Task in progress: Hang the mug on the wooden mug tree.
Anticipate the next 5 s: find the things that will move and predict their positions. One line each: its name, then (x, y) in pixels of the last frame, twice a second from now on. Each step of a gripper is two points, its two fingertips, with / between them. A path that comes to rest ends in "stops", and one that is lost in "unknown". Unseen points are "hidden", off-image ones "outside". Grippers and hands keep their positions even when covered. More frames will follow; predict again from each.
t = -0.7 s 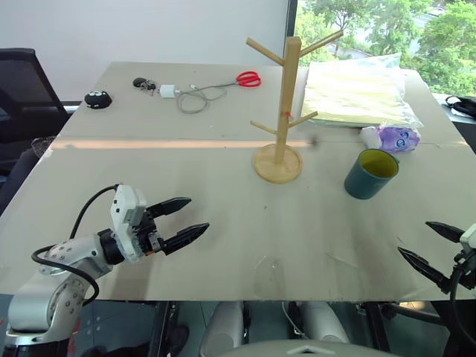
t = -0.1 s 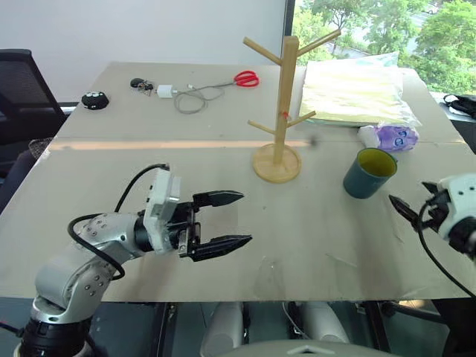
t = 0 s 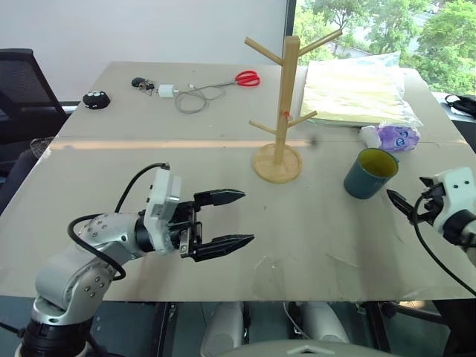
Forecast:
teal mug with yellow-green interior: (371, 173) (364, 166) (358, 161) (349, 158) (333, 157) (326, 158) (321, 156) (316, 149) (306, 143) (276, 144) (277, 142)
left gripper: (245, 194)/(254, 237) (249, 204)/(262, 251) (242, 209)/(258, 258) (239, 211)/(257, 258) (238, 211)/(256, 259) (236, 212)/(254, 259) (230, 210)/(249, 255) (211, 201)/(227, 243) (194, 194)/(209, 234) (190, 195)/(207, 233) (189, 197)/(207, 232)
right gripper: (419, 177)/(386, 189) (407, 166)/(380, 175) (396, 156)/(373, 164) (385, 150)/(363, 159) (368, 150)/(348, 160) (354, 151)/(341, 156) (342, 145)/(337, 148) (333, 129)/(330, 135) (321, 117)/(320, 125) (300, 119)/(297, 127) (319, 138)/(310, 153)

